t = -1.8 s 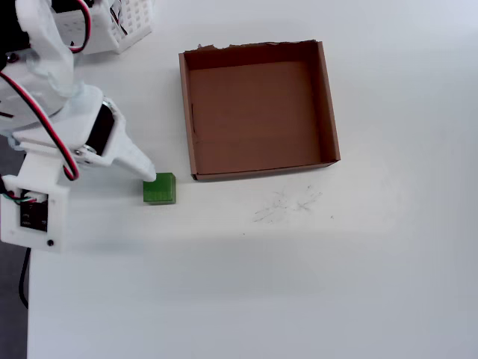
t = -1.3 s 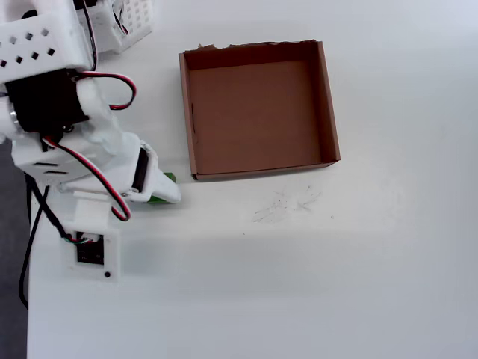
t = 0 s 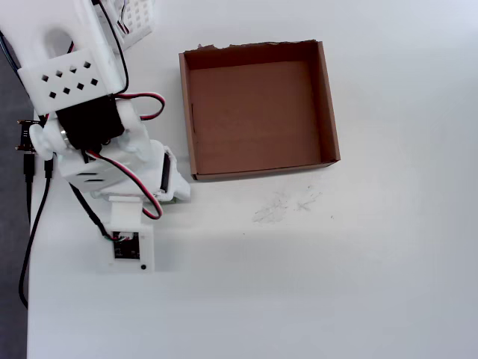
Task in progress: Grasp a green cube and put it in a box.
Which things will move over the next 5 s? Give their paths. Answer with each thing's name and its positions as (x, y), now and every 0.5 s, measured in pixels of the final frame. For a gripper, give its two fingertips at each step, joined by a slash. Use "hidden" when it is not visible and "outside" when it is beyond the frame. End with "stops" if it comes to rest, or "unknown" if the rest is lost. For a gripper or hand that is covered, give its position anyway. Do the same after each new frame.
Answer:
green cube: (159, 188) (158, 189) (157, 189) (173, 174) (206, 142) (242, 110) (248, 107) stops
white robot gripper: (188, 198)/(141, 191) (178, 192)/(143, 188) (176, 191)/(142, 188) (194, 174)/(156, 175) (226, 139)/(189, 146) (259, 105)/(226, 115) (265, 100)/(233, 112) (260, 103)/(214, 113) (208, 147)/(159, 152) (152, 166)/(107, 165) (108, 132)/(72, 128)

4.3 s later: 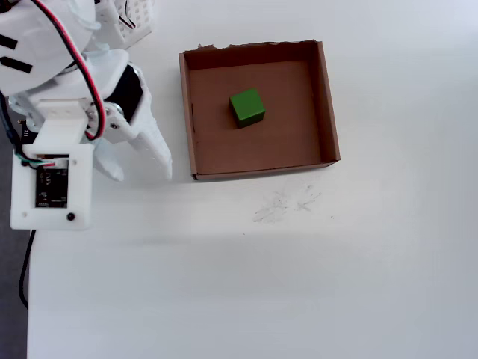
white robot gripper: (170, 179)/(121, 180) (125, 145)/(86, 143) (107, 128)/(75, 125) (107, 123)/(78, 121) (107, 117)/(82, 116) (125, 112)/(100, 112) (148, 106)/(122, 109) (164, 103)/(135, 107) (169, 103)/(135, 108) stops

